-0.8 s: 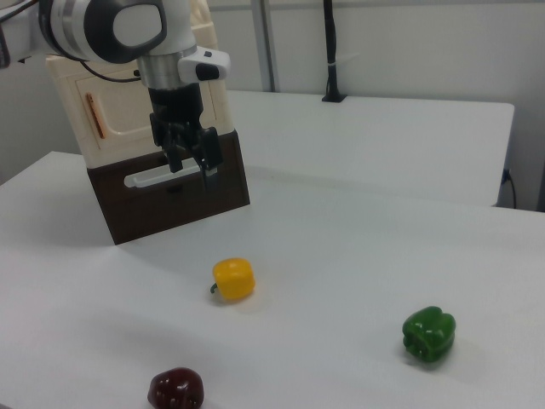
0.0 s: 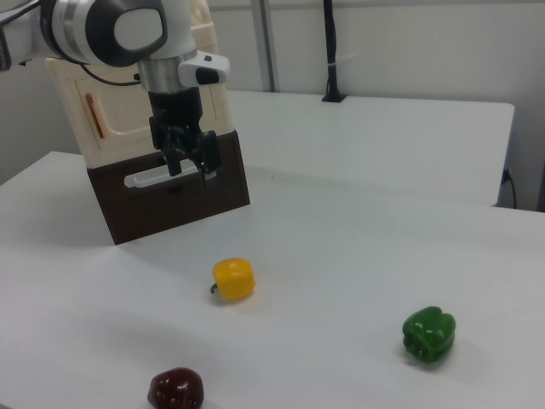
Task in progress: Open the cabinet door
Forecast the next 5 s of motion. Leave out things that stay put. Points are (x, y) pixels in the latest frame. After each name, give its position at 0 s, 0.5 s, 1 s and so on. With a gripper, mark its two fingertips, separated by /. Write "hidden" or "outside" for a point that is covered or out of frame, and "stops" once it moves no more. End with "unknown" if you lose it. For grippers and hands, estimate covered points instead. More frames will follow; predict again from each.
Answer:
gripper: (209, 190)/(178, 175) (209, 191)/(178, 177) (209, 191)/(179, 176) (209, 193)/(178, 179) (208, 193)/(178, 179) (208, 194)/(177, 180) (205, 197)/(175, 183) (206, 199)/(176, 185) (196, 184)/(157, 175) (182, 145)/(139, 142) (145, 122)/(102, 124)

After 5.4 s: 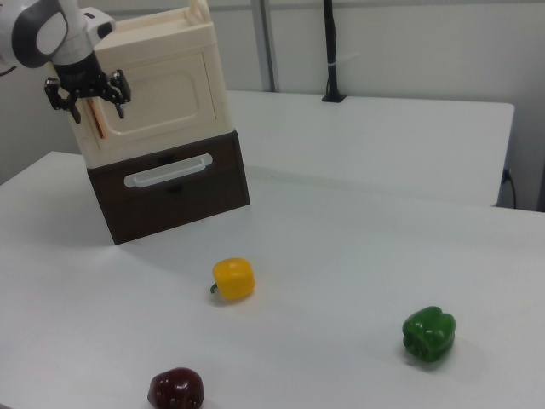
cream cabinet door with orange handle: (148, 101) (148, 101) (149, 101) (149, 102) (150, 103) (155, 110) (165, 116) (174, 117) (182, 117) (187, 118) (187, 118)
gripper: (122, 116)/(82, 120) (112, 118)/(82, 123) (103, 119)/(92, 120) (101, 119)/(95, 120) (103, 125)/(97, 126) (113, 140)/(104, 141) (153, 153)/(112, 157) (194, 174)/(150, 167) (209, 186)/(175, 172) (220, 189)/(185, 174) (222, 190)/(188, 175)

